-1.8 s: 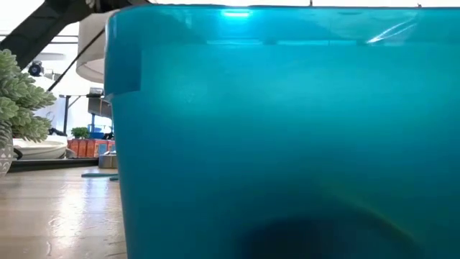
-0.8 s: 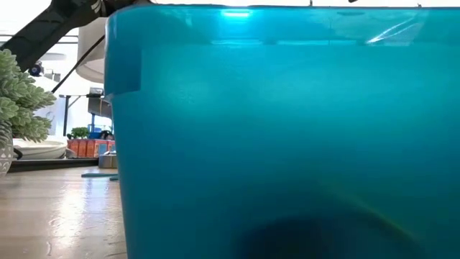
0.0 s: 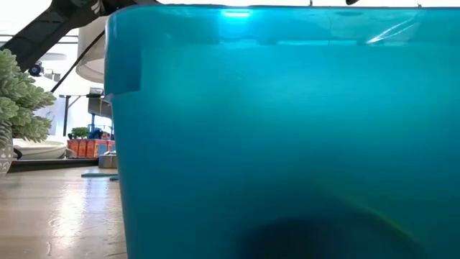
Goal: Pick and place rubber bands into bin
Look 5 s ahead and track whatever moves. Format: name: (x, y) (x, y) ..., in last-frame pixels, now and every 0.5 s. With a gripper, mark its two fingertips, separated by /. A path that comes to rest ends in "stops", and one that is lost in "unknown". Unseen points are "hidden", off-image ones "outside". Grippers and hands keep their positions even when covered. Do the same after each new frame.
left gripper: (237, 122)/(246, 121) (234, 119)/(242, 117) (210, 99)/(216, 98) (180, 70)/(184, 69) (172, 64)/(176, 63) (165, 58)/(167, 56) stops
right gripper: outside (316, 47)/(334, 47) (298, 79)/(320, 79) (316, 94)/(341, 94) (320, 94)/(341, 94) (323, 94)/(341, 94) (323, 94)/(341, 94) (323, 94)/(341, 94) (323, 94)/(341, 94) (319, 94)/(337, 94) (310, 98)/(328, 98)

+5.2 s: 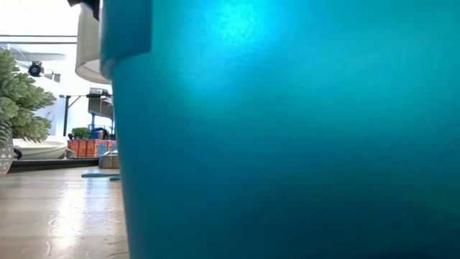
teal plastic bin: (289, 128) (289, 128) (302, 130) (325, 134) (329, 137) (329, 137) (331, 137) (336, 139) (345, 142) stops
right gripper: (305, 101)/(323, 101) (298, 106)/(316, 106) (288, 120)/(306, 120) (277, 140)/(295, 140) (270, 147)/(287, 147) (262, 137)/(280, 137) (268, 155)/(286, 155) (264, 163)/(279, 163) (254, 169)/(269, 169) (252, 169)/(265, 169) (252, 173)/(263, 173)

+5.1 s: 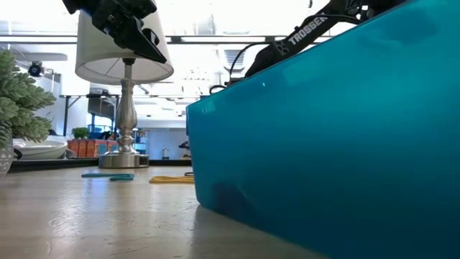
green rubber band: hidden hidden hidden hidden hidden (291, 32) (301, 45) (306, 52) hidden hidden hidden
left gripper: (165, 63)/(167, 60) (165, 63)/(167, 60) (165, 63)/(167, 60) (165, 63)/(167, 60) (165, 63)/(167, 60) (165, 63)/(167, 60) (168, 61)/(171, 58) (171, 60)/(173, 57) (173, 59)/(175, 56) (178, 50)/(180, 47) (185, 39)/(187, 35)
right gripper: (252, 174)/(262, 174) (254, 174)/(258, 174) (259, 151)/(262, 151) (267, 103)/(271, 102) (275, 54)/(280, 53) (283, 6)/(289, 4) (297, 27)/(303, 25) (301, 46)/(313, 44) (293, 60)/(319, 58) (284, 65)/(305, 63) (275, 68)/(286, 66)

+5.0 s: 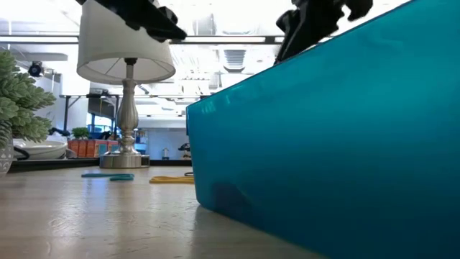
left gripper: (185, 39)/(187, 35) (207, 88)/(211, 85) (203, 152)/(211, 149) (202, 162)/(215, 160) (200, 169)/(215, 167) (200, 173)/(213, 172) (203, 173)/(211, 172) (205, 173)/(209, 172) (208, 151)/(211, 150) (213, 113)/(216, 112) (229, 72)/(232, 69)
right gripper: (275, 68)/(286, 66) (290, 92)/(301, 92) (305, 104)/(316, 104) (305, 106)/(316, 106) (305, 106)/(316, 106) (305, 106)/(316, 106) (305, 106)/(316, 106) (305, 106)/(316, 106) (307, 109)/(318, 109) (309, 115)/(320, 115) (312, 136)/(325, 136)

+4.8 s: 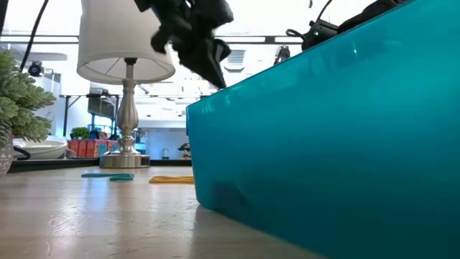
black rubber band: hidden (256, 37) (261, 40) (269, 45) hidden hidden hidden hidden hidden hidden hidden
left gripper: (224, 91)/(227, 89) (236, 43)/(239, 40) (251, 32)/(256, 30) (270, 47)/(276, 44) (257, 64)/(265, 60) (244, 81)/(254, 77) (231, 98)/(243, 94) (220, 90)/(229, 86) (209, 83)/(215, 79) (201, 73)/(204, 70) (198, 82)/(202, 79)
right gripper: (310, 129)/(323, 129) (315, 145)/(329, 145) (316, 152)/(331, 152) (316, 155)/(331, 155) (320, 162)/(334, 162) (323, 169)/(338, 169) (327, 176)/(341, 176) (327, 174)/(338, 174) (327, 171)/(334, 171) (327, 155)/(331, 155) (327, 108)/(333, 108)

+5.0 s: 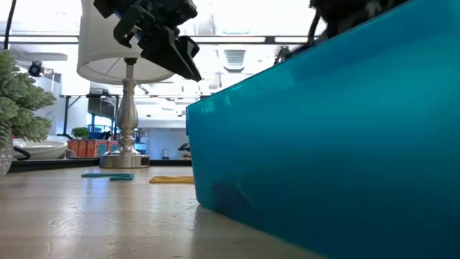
teal rubber band: (109, 176) (109, 176) (109, 176) (109, 176) (109, 176) (111, 176) (112, 176) (113, 175) (112, 175) (121, 167) (159, 137)
left gripper: (198, 82)/(202, 79) (203, 78)/(207, 74) (204, 76)/(208, 73) (204, 76)/(208, 73) (148, 103)/(158, 107) (126, 149)/(139, 149) (117, 176)/(131, 175) (126, 176)/(139, 174) (130, 176)/(138, 175) (136, 165)/(140, 164) (170, 121)/(173, 119)
right gripper: (327, 108)/(333, 108) (323, 104)/(329, 104) (320, 108)/(331, 108) (305, 108)/(331, 108) (320, 61)/(345, 58) (336, 43)/(361, 39) (345, 33)/(370, 28) (346, 35)/(371, 30) (346, 35)/(372, 30) (343, 39)/(367, 35) (327, 56)/(349, 52)

